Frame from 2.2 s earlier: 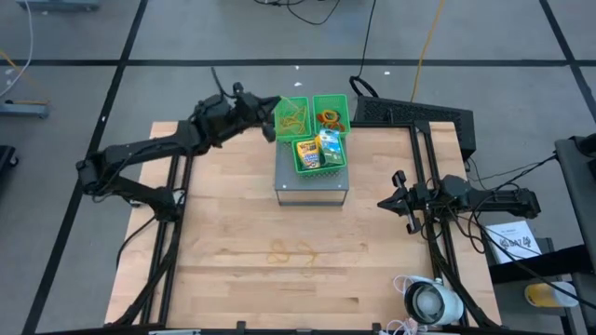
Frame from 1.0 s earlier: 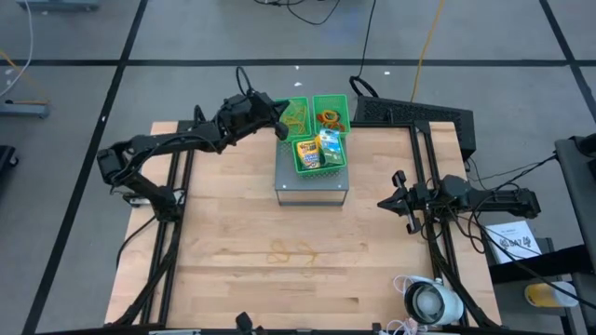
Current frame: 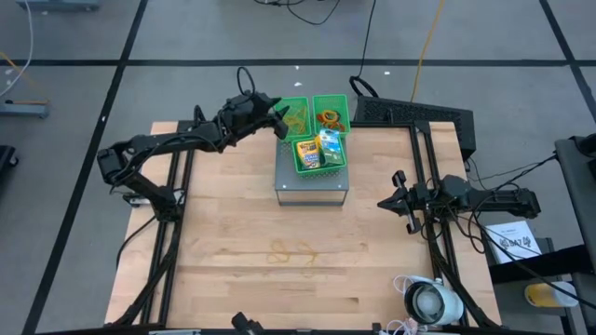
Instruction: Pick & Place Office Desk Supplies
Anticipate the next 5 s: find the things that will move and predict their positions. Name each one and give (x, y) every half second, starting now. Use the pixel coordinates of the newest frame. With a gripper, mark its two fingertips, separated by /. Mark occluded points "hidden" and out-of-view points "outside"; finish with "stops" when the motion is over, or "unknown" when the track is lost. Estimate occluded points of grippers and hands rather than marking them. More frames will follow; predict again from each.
robot's left gripper: (281, 99)/(289, 107) (292, 127)/(297, 143) (289, 204)/(286, 221) (287, 242)/(282, 257) (289, 249)/(285, 263) (284, 240)/(282, 254) (282, 242)/(280, 257) (279, 247)/(277, 261) (278, 253)/(278, 256) (280, 251)/(280, 251) (284, 238)/(284, 238)

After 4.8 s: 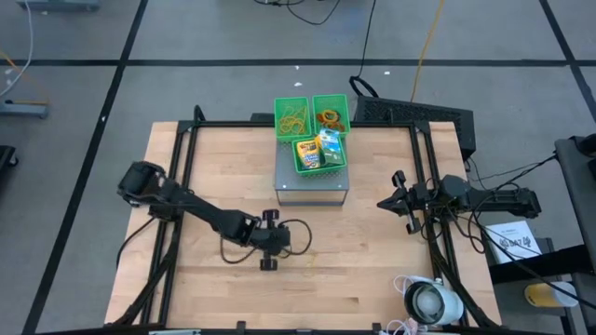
yellow rubber band: (277, 252) (277, 252) hidden hidden hidden hidden (287, 230) (285, 212) (287, 159) (287, 124) (291, 118)
robot's left gripper: (285, 242)/(285, 242) (284, 245)/(284, 247) (288, 245)/(286, 260) (285, 250)/(283, 265) (281, 253)/(280, 260) (283, 252)/(283, 252) (289, 236)/(289, 236) (291, 209)/(291, 209) (294, 149)/(294, 149) (285, 110)/(285, 110) (290, 109)/(290, 109)

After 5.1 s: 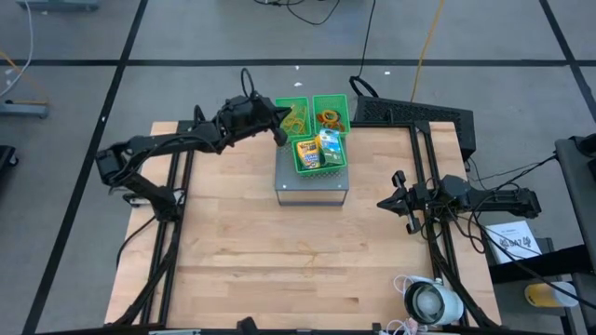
robot's left gripper: (290, 109)/(291, 110) (288, 105)/(290, 108) (294, 112)/(300, 125) (304, 183)/(304, 201) (310, 233)/(307, 249) (307, 245)/(304, 259) (306, 243)/(304, 255) (304, 247)/(304, 248) (306, 248)/(306, 248) (306, 250)/(306, 251) (313, 245)/(312, 255)

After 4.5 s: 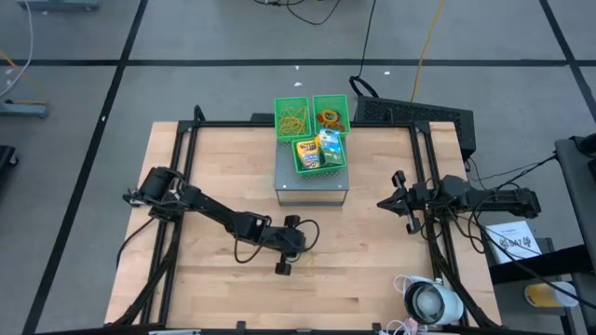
yellow rubber band: (308, 258) (308, 259) (308, 259) (309, 260) (310, 258) (306, 243) (297, 198) (291, 129) (293, 119) (293, 121) (289, 121)
robot's left gripper: (306, 250)/(306, 251) (313, 245)/(312, 255) (311, 247)/(309, 257) (309, 248)/(308, 255) (308, 249)/(308, 249) (310, 236)/(310, 236) (296, 188)/(296, 188) (288, 123)/(288, 123) (290, 105)/(290, 105) (287, 103)/(291, 107) (277, 102)/(286, 111)

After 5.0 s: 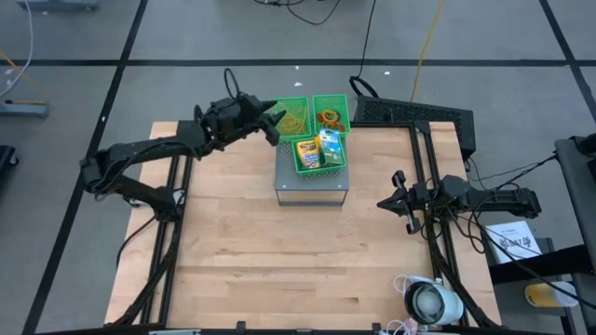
robot's left gripper: (277, 102)/(286, 111) (281, 108)/(288, 118) (261, 122)/(268, 130) (264, 123)/(269, 131) (270, 128)/(275, 137) (270, 127)/(274, 135) (273, 131)/(273, 132) (270, 124)/(270, 124) (281, 120)/(281, 120) (291, 112)/(291, 112) (287, 108)/(294, 116)

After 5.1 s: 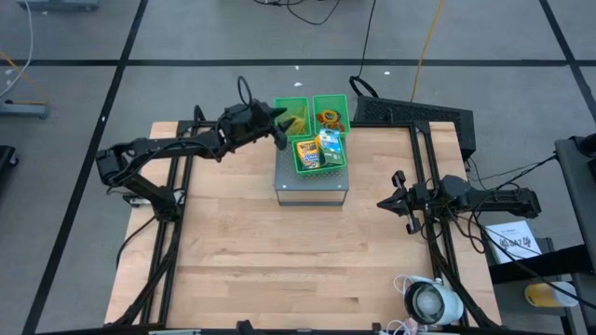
robot's left gripper: (287, 109)/(294, 118) (283, 112)/(293, 118) (286, 110)/(294, 114) (264, 141)/(257, 155) (233, 151)/(234, 168) (240, 188)/(234, 206) (221, 184)/(217, 203) (226, 193)/(221, 211) (231, 195)/(226, 213) stops

